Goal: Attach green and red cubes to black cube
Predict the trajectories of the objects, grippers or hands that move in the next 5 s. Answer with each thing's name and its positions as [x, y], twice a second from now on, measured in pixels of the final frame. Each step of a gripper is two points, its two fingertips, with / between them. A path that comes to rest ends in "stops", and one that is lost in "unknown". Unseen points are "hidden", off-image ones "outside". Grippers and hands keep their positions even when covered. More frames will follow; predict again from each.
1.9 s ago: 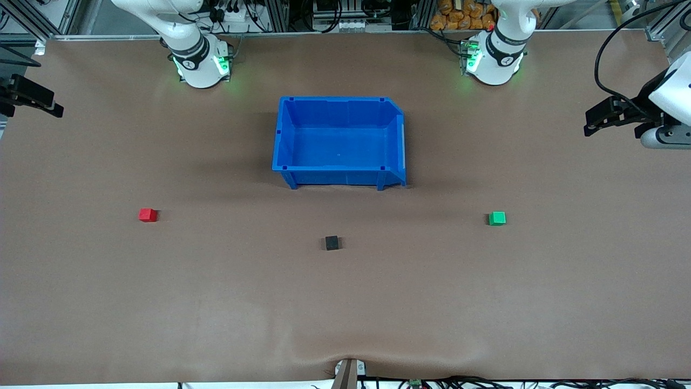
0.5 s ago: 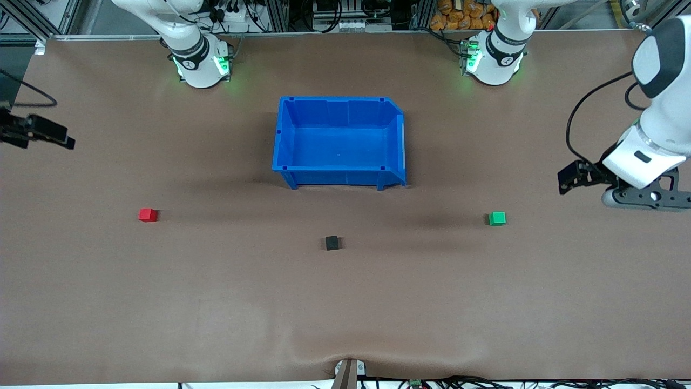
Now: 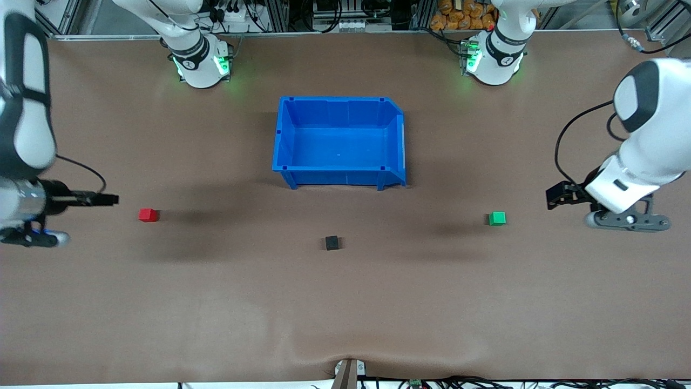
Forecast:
red cube: [148, 215] [148, 215] [148, 215] [150, 214] [170, 211] [227, 223] [284, 235] [305, 242] [315, 244] stops
green cube: [497, 218] [497, 218] [497, 218] [497, 218] [497, 218] hidden hidden [490, 243] [484, 246] [459, 242] [450, 238]
robot's left gripper: [553, 210]/[594, 212] [523, 220]/[557, 223] [500, 234]/[530, 235] [494, 234]/[522, 231] [479, 227]/[506, 225] [481, 225]/[508, 223] [485, 226]/[496, 223] [489, 244]/[498, 237] [495, 261]/[501, 251] [459, 250]/[463, 238] [455, 245]/[455, 232]
robot's right gripper: [82, 195]/[115, 198] [121, 215]/[149, 218] [125, 220]/[148, 220] [139, 216]/[153, 216] [162, 206]/[172, 211] [227, 211]/[234, 223] [288, 229]/[290, 242] [307, 237]/[308, 249] [315, 238]/[316, 250] [316, 234]/[316, 254] [292, 228]/[296, 257]

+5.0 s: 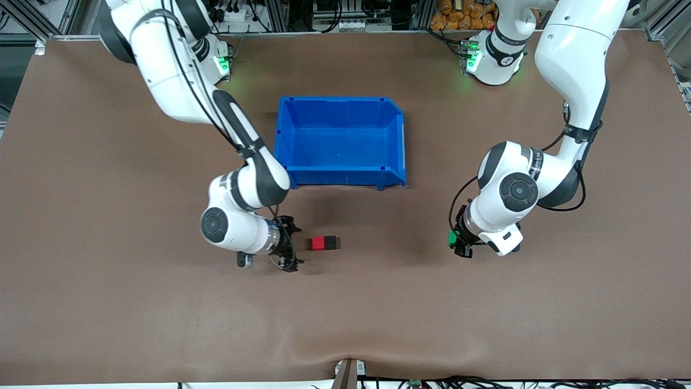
green cube: [455, 238] [405, 238] [372, 236] [350, 236] [344, 240] stops
robot's left gripper: [456, 245]/[456, 232] [409, 244]/[407, 232] [370, 243]/[368, 231] [351, 241]/[350, 229] [346, 245]/[345, 234] [344, 248]/[343, 236] [344, 258]/[341, 231] [380, 270]/[377, 239] [437, 267]/[441, 233] [523, 251]/[536, 218] [562, 215]/[588, 190]
robot's right gripper: [297, 231]/[300, 260] [202, 215]/[217, 244] [102, 176]/[133, 194] [47, 125]/[88, 130] [57, 113]/[96, 117] [34, 119]/[78, 125] [39, 117]/[82, 123] [46, 115]/[88, 120] [25, 114]/[72, 113] [13, 123]/[61, 123] [6, 125]/[55, 125]

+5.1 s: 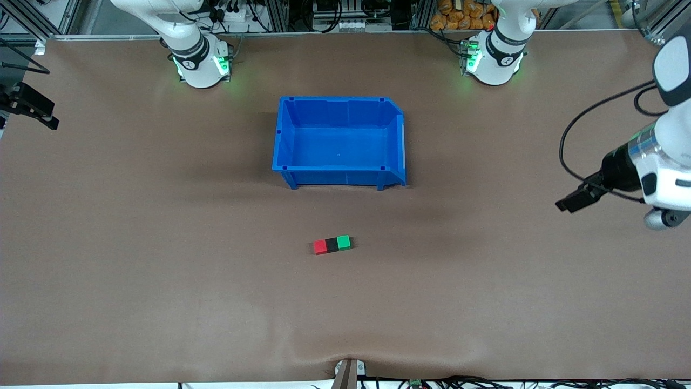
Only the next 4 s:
robot's left gripper: [564, 205]/[593, 182] [575, 167]/[613, 155] [579, 153]/[621, 150] [594, 129]/[641, 129] [585, 128]/[632, 132] stops

